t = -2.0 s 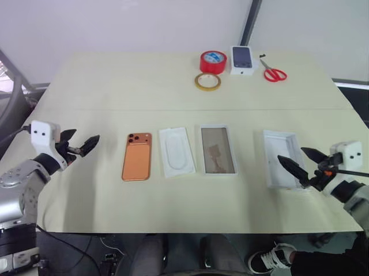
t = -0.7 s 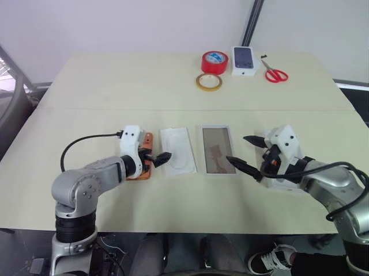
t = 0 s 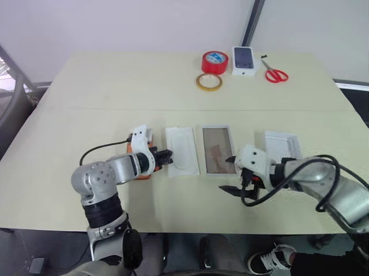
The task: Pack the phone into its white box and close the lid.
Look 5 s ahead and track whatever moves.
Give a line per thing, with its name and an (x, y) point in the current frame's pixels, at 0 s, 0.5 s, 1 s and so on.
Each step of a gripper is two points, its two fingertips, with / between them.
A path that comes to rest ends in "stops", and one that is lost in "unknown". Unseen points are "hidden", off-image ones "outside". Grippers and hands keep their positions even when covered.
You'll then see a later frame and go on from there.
orange phone: (137, 156) (137, 156) (137, 156) (137, 156) (137, 156) (137, 156) (137, 156) (137, 156) (137, 156) (141, 155) (145, 152)
white moulded insert tray: (182, 151) (178, 148) (150, 117) (184, 140) (192, 155) (193, 158) (193, 156) stops
white box base with brown interior: (218, 150) (220, 152) (195, 161) (193, 158) stops
left gripper: (172, 152)/(172, 161) (167, 149)/(168, 155) (140, 120)/(139, 124) (173, 140)/(171, 143) (176, 148)/(173, 151) (161, 159)/(154, 155) (156, 179)/(145, 164) (142, 167)/(134, 160) (127, 152)/(123, 156) (145, 155)/(138, 160) (153, 158)/(145, 163)
right gripper: (219, 187)/(225, 160) (219, 179)/(221, 175) (195, 189)/(198, 185) (210, 175)/(214, 150) (205, 161)/(209, 145) (191, 145)/(192, 143) (184, 147)/(185, 144) (170, 151)/(171, 149) (151, 161)/(152, 158) (154, 161)/(155, 158) (156, 162)/(157, 158)

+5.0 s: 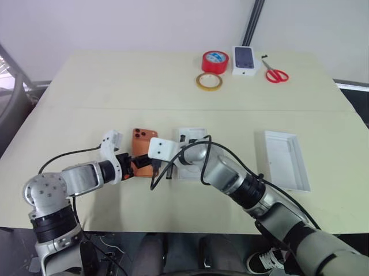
orange phone: (145, 152) (142, 153) (158, 147) (173, 141) (188, 145) (191, 151) (199, 154) (214, 158) (237, 166) (242, 168) (247, 171)
white moulded insert tray: (193, 154) (193, 154) (193, 154) (193, 154) (193, 154) (193, 154) (199, 155) (214, 159) (237, 166) (242, 169) (247, 171)
white box base with brown interior: (193, 155) (193, 155) (193, 155) (193, 155) (193, 155) (193, 155) (199, 156) (214, 159) (237, 167) (242, 169) (247, 172)
white box lid with orange phone picture: (285, 160) (285, 160) (285, 160) (285, 160) (285, 160) (285, 160) (286, 161) (290, 162) stops
left gripper: (153, 158)/(145, 163) (149, 154)/(145, 158) (159, 149)/(156, 153) (170, 144)/(167, 147) (181, 146)/(178, 150) (180, 148)/(177, 152) (178, 154)/(177, 156) (195, 159)/(194, 161) (220, 168)/(218, 170) (214, 162)/(213, 163) (208, 164)/(207, 165)
right gripper: (156, 162)/(157, 158) (155, 162)/(156, 158) (178, 155)/(179, 152) (200, 149)/(201, 146) (217, 147)/(218, 145) (219, 145)/(221, 143) (224, 149)/(225, 147) (232, 157)/(233, 154) (249, 168)/(250, 165) (259, 168)/(264, 161) (261, 165)/(279, 156)

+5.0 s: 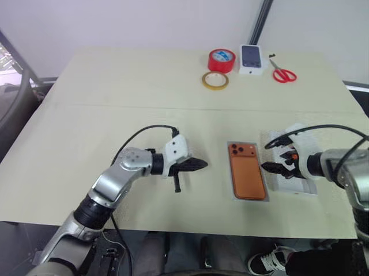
orange phone: (247, 171) (258, 171) (258, 171) (258, 171) (258, 171) (258, 171) (258, 171) (258, 171) hidden hidden hidden
white moulded insert tray: (247, 171) (258, 172) (258, 172) (258, 172) (258, 172) (258, 172) (258, 172) (258, 172) hidden hidden hidden
white box base with brown interior: (247, 172) (258, 172) stops
white box lid with orange phone picture: (292, 163) (287, 156) (287, 156) (287, 156) (285, 156) (284, 155) (245, 154) (228, 171) (233, 174) (244, 175) (254, 176)
left gripper: (208, 164)/(207, 165) (210, 171)/(209, 172) (212, 171)/(211, 172) (213, 170)/(212, 172) (213, 170)/(212, 172) (213, 170)/(212, 172) (193, 153)/(192, 155) (205, 159)/(204, 161) (218, 166)/(217, 168) (225, 171)/(224, 172) (231, 175)/(230, 176)
right gripper: (261, 165)/(279, 156) (267, 160)/(270, 162) (266, 158)/(269, 161) (267, 156)/(270, 160) (269, 160)/(272, 164) (272, 164)/(274, 168) (242, 158)/(245, 160) (225, 172)/(228, 174) (235, 169)/(237, 170) (250, 168)/(252, 169) (265, 167)/(268, 167)

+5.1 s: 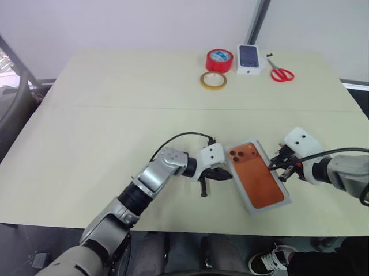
white box lid with orange phone picture: (256, 176) (259, 171) (262, 171) (261, 170) (262, 171) (262, 171) (265, 169) stops
left gripper: (232, 176)/(231, 177) (237, 166)/(236, 167) (239, 167)/(238, 168) (240, 169)/(239, 170) (244, 170)/(243, 171) (230, 172)/(229, 174) (245, 175)/(244, 177) (247, 174)/(246, 175) (249, 174)/(248, 175) (249, 171)/(248, 173) (246, 160)/(245, 163)
right gripper: (268, 167)/(271, 167) (267, 168)/(270, 167) (266, 166)/(269, 165) (264, 164)/(266, 164) (264, 164)/(267, 164) (267, 164)/(270, 164) (268, 165)/(271, 165) (269, 165)/(272, 165) (270, 166)/(273, 165) (275, 166)/(278, 165) (289, 171)/(292, 168)

